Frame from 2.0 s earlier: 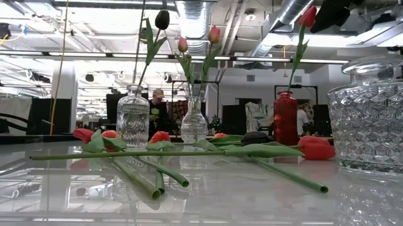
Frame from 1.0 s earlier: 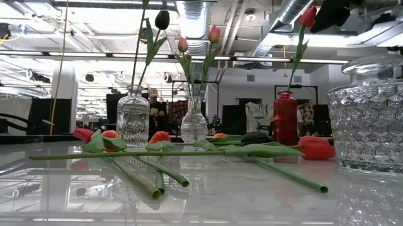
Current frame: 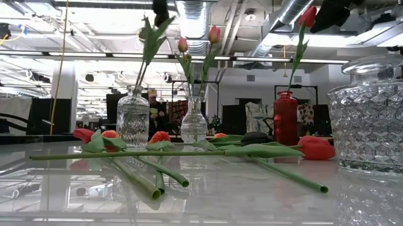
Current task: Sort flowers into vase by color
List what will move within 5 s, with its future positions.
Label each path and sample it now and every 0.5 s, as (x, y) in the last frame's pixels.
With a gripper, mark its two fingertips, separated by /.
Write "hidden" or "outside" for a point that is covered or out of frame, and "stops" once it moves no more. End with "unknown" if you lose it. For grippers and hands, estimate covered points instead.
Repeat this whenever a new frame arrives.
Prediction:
red tulip: (208, 151) (208, 151) (208, 151) (208, 151) (208, 151) (208, 151) (209, 150) (227, 141) (258, 87) hidden hidden
robot's left gripper: outside outside outside (175, 30)/(174, 17) (218, 75)/(223, 69) (230, 125)/(236, 122) (233, 163)/(239, 166) (240, 149)/(241, 150) (267, 91)/(267, 91) (300, 9)/(301, 9) outside
robot's right gripper: (316, 21)/(312, 33) (316, 21)/(312, 33) (316, 21)/(312, 33) (316, 21)/(311, 33) (316, 21)/(311, 33) (316, 21)/(311, 32) (316, 21)/(311, 32) (315, 20)/(311, 32) outside/(317, 15) outside/(325, 12) outside/(329, 5)

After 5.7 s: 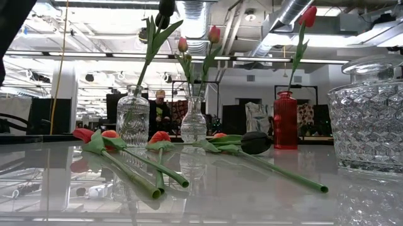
red tulip: hidden hidden hidden hidden hidden (292, 14) (298, 15) (294, 35) (291, 40) (290, 39) (282, 42)
red glass vase: (285, 121) (285, 121) (285, 121) (285, 121) (285, 121) (285, 121) (285, 121) (275, 121) (269, 121) stops
robot's left gripper: outside outside outside outside outside (192, 16)/(194, 8) (188, 26)/(190, 19) stops
robot's right gripper: outside outside outside outside outside outside outside (295, 9)/(295, 10) (294, 9)/(294, 10) (294, 9)/(294, 10) (283, 7)/(283, 8)

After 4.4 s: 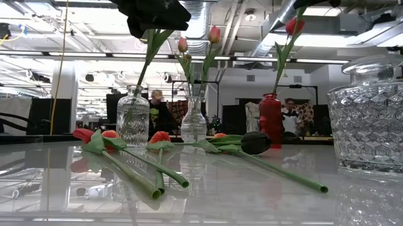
red tulip: (292, 39) (283, 41) (279, 47) (277, 53) (277, 69) (277, 72) stops
robot's left gripper: (188, 26)/(190, 19) (188, 26)/(190, 19) (188, 26)/(190, 19) (188, 27)/(190, 19) (188, 27)/(190, 19) (185, 30)/(186, 22) (148, 72)/(153, 63) (104, 97)/(115, 89) (84, 122)/(97, 115) (90, 151)/(104, 145) (96, 159)/(110, 153)
robot's right gripper: (294, 9)/(294, 10) (285, 7)/(286, 9) (276, 18)/(277, 19) (273, 25)/(275, 27) (276, 18)/(280, 26) outside outside outside outside stops

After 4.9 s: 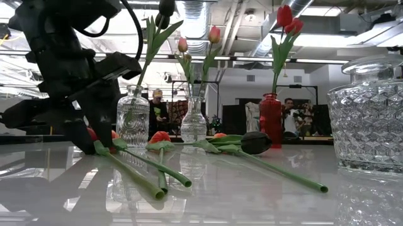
red tulip: (117, 159) (118, 160) (85, 166) (69, 134) (66, 78) (144, 37) (195, 11) (205, 7) (215, 3) (218, 5) (225, 9)
orange tulip: (140, 156) (142, 157) (144, 155) (170, 152) (186, 151) stops
orange tulip: (161, 158) (162, 158) (162, 158) (167, 159) (171, 159) stops
robot's left gripper: (94, 160)/(108, 154) (99, 158)/(115, 151) (105, 156)/(106, 155) (97, 138)/(97, 138) (97, 84)/(97, 83) outside outside outside outside outside outside

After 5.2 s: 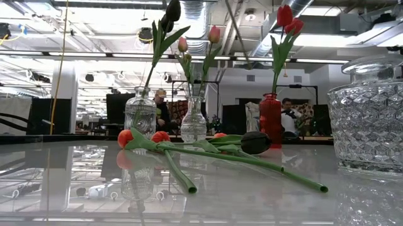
red tulip: (229, 11) (265, 13) (272, 16) (271, 18) (271, 24) (271, 30) (271, 37) (271, 39) (272, 44) (275, 59) (276, 71)
robot's right gripper: outside outside outside (263, 5)/(264, 5) (263, 16)/(263, 16) (263, 24)/(263, 24) (263, 29)/(264, 29) (263, 30)/(264, 30) (261, 30)/(266, 32) (262, 36)/(269, 38) (266, 40)/(271, 40)

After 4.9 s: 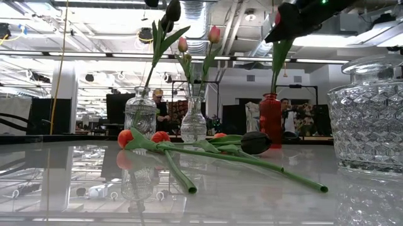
orange tulip: (186, 151) (186, 151) (186, 151) (186, 151) (186, 151) (186, 151) (186, 151) (186, 151) (185, 151) (173, 153) (152, 155)
orange tulip: (171, 159) (171, 159) (171, 159) (171, 159) (171, 159) (171, 159) (171, 159) (171, 159) (171, 159) (166, 160) (157, 161)
robot's left gripper: outside outside outside outside outside (168, 47)/(176, 30) (136, 94)/(151, 82) (132, 140)/(151, 131) (141, 153)/(157, 145) (147, 151)/(148, 150) (147, 147)/(147, 147)
robot's right gripper: (266, 41)/(271, 41) (271, 45)/(276, 46) (275, 44)/(280, 45) (296, 48)/(299, 51) (315, 43)/(314, 52) stops

